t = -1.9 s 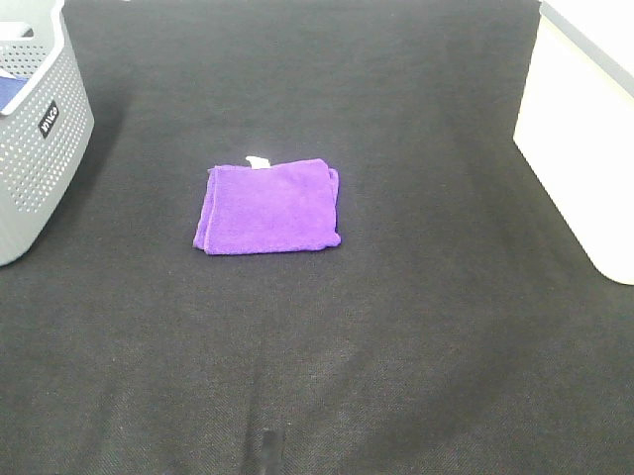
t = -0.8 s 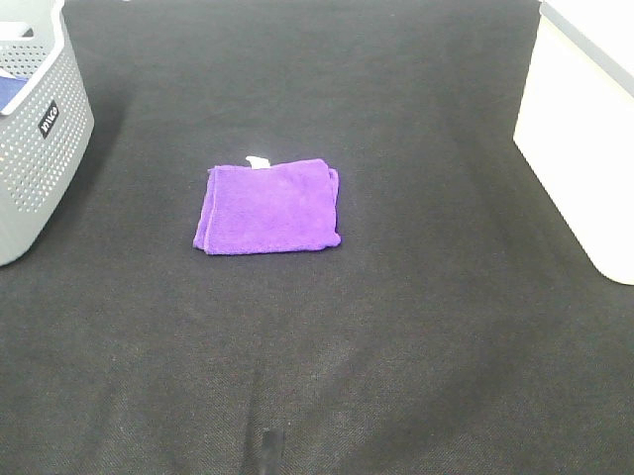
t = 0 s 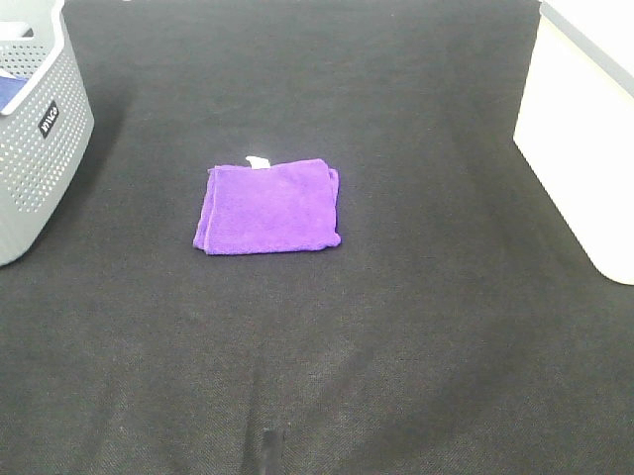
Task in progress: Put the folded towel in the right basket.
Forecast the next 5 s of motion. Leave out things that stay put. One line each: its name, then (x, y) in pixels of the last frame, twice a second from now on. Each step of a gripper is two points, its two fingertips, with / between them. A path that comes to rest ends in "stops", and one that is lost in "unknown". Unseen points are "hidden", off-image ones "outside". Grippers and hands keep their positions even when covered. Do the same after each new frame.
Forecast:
black robot gripper: outside outside outside outside outside outside outside (304, 146)/(373, 173) (305, 178)/(369, 204) (295, 196)/(334, 208) (282, 206)/(294, 203)

